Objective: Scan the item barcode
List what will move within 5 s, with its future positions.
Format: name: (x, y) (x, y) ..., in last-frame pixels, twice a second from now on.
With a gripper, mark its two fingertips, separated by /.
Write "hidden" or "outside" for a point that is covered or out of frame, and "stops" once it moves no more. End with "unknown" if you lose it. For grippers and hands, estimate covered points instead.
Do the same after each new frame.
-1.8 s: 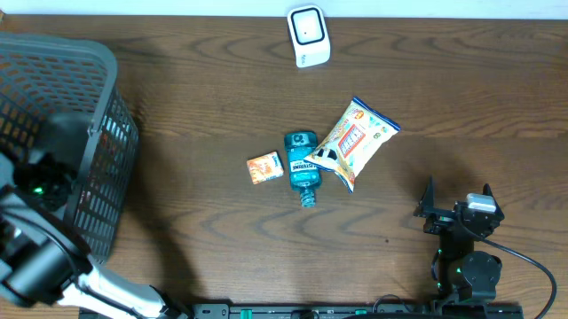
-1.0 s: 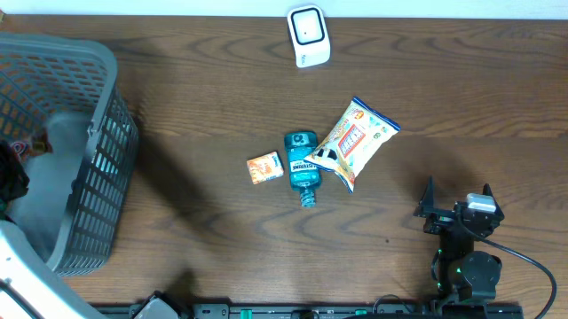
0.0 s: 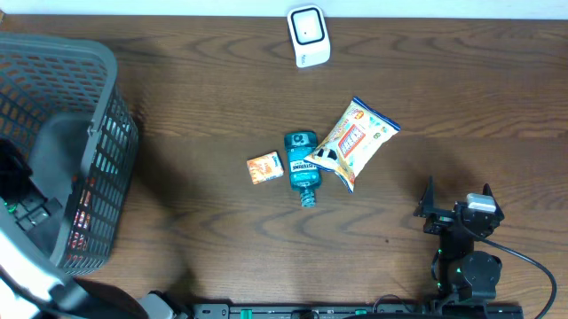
red candy bar: (82, 213) (83, 212) (85, 211) (87, 201) (89, 196) (88, 198) (87, 198) (88, 193) (88, 190) (51, 148) (70, 96)
robot's left gripper: (54, 201)/(23, 160) (86, 225)/(65, 195) (90, 232)/(75, 204) (83, 221)/(76, 201) (54, 205)/(49, 179) (61, 219)/(57, 185) (70, 225)/(57, 188) (90, 217)/(69, 184) (78, 204)/(77, 202) (49, 162)/(48, 160) (35, 90)/(34, 89)

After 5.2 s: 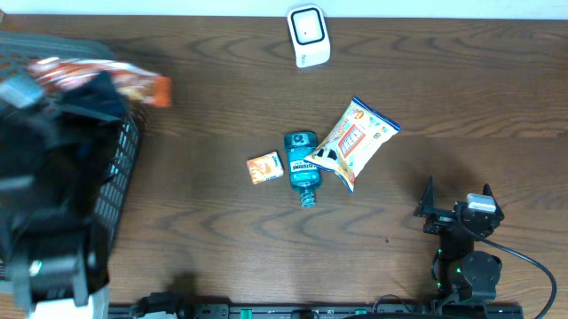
red candy bar: (99, 81) (254, 116) (255, 148) (269, 144) (268, 141) stops
light teal packet: (106, 152) (106, 152) (106, 152) (106, 152) (106, 152) (106, 152) (106, 152) (106, 152) (99, 140) (86, 118) (58, 86)
robot's left gripper: (126, 71)/(126, 69) (255, 115)/(257, 114) (257, 147)/(258, 146) (269, 134)/(275, 132) (245, 123)/(284, 110) (29, 95)/(69, 42) (18, 131)/(26, 80) (100, 150)/(80, 112) (123, 149)/(101, 121) (118, 130)/(117, 127) (52, 86)/(49, 81)

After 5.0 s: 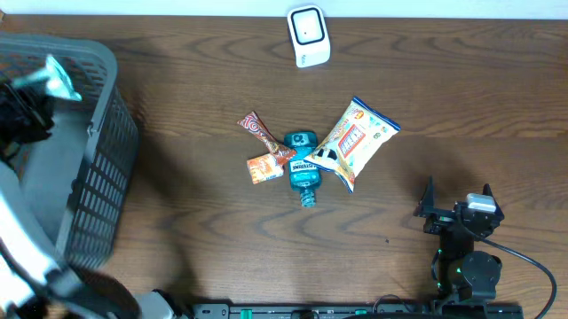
light teal packet: (51, 82) (196, 71) hidden (310, 97) (306, 104) (301, 100) stops
robot's left gripper: (49, 81)/(46, 76) (208, 73)/(210, 71) (321, 120)/(325, 122) (296, 78)/(301, 79) (309, 106)/(312, 108) (295, 94)/(323, 108) (217, 30)/(271, 23) (47, 42)/(127, 13) outside/(75, 92) (25, 95)/(128, 101) outside/(113, 158)
robot's right gripper: (431, 177)/(482, 184) (431, 177)/(482, 184) (431, 177)/(482, 184) (431, 177)/(482, 184) (431, 177)/(482, 184) (431, 177)/(482, 184) (431, 177)/(482, 184) (431, 177)/(482, 184) (431, 177)/(482, 184) (417, 177)/(464, 180) (371, 205)/(382, 200)

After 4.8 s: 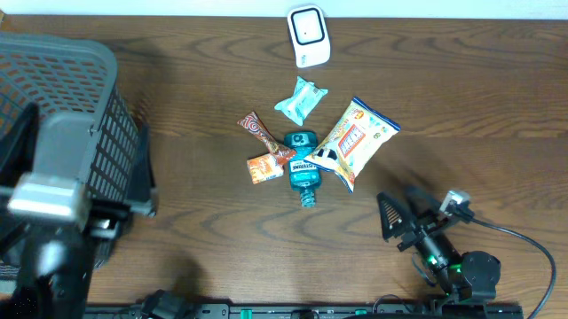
yellow snack bag: (353, 143) (353, 143) (353, 143) (353, 143) (363, 137) (375, 130) (345, 119) (305, 134) (277, 155) (279, 148) (318, 94)
robot's left gripper: (36, 106)/(140, 125) (11, 194)/(124, 218) (6, 276)/(127, 303) outside outside outside outside outside outside outside outside/(52, 286)
robot's right gripper: (379, 195)/(403, 188) (370, 206)/(380, 201) (388, 176)/(422, 181) (352, 168)/(397, 155) (331, 180)/(359, 158) (345, 156)/(355, 148) (332, 136)/(332, 136) (322, 145)/(322, 145) (297, 165)/(297, 165) (298, 166)/(298, 166) (330, 97)/(330, 97)

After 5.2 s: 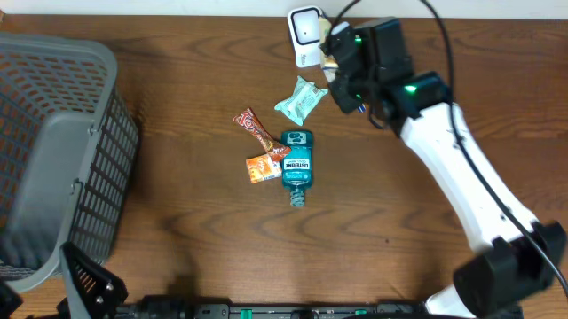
yellow snack bag: (338, 64) (318, 34) (319, 37) (323, 44) (435, 69) hidden (566, 182) (566, 185) stops
robot's left gripper: outside/(61, 248) (2, 237)/(77, 225) (27, 218)/(98, 207) (36, 214)/(106, 207) (41, 212)/(103, 208) (53, 208)/(99, 209) (71, 202)/(111, 197) stops
robot's right gripper: (337, 76)/(337, 76) (319, 62)/(319, 62) (304, 59)/(304, 59) (322, 72)/(322, 72) (429, 84)/(429, 84) (565, 126)/(566, 126) (558, 141)/outside (432, 64)/(478, 73) (312, 79)/(354, 64) (285, 106)/(316, 85) (282, 119)/(306, 99)

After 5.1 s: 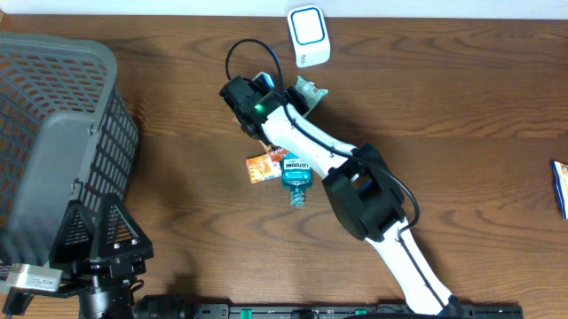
light teal packet: (301, 100) (303, 97) hidden hidden hidden (344, 170) (331, 178) (328, 150) (323, 101) (315, 50) (309, 10)
robot's left gripper: (75, 200)/(110, 195) (75, 200)/(110, 195) (75, 200)/(110, 195) (77, 199)/(112, 195) (76, 199)/(110, 195) (76, 200)/(110, 195) (77, 200)/(111, 195) (80, 199)/(114, 195) (84, 199)/(118, 194) (87, 200)/(121, 193) (91, 199)/(124, 188)
robot's right gripper: (279, 117)/(302, 99) (299, 114)/(299, 114) (290, 115)/(290, 115) (301, 103)/(301, 103) (328, 126)/(328, 126) (333, 154)/(333, 154) (320, 159)/(320, 159) (328, 142)/(328, 142) (290, 104)/(290, 104) (285, 41)/(285, 41) (318, 24)/(318, 24)

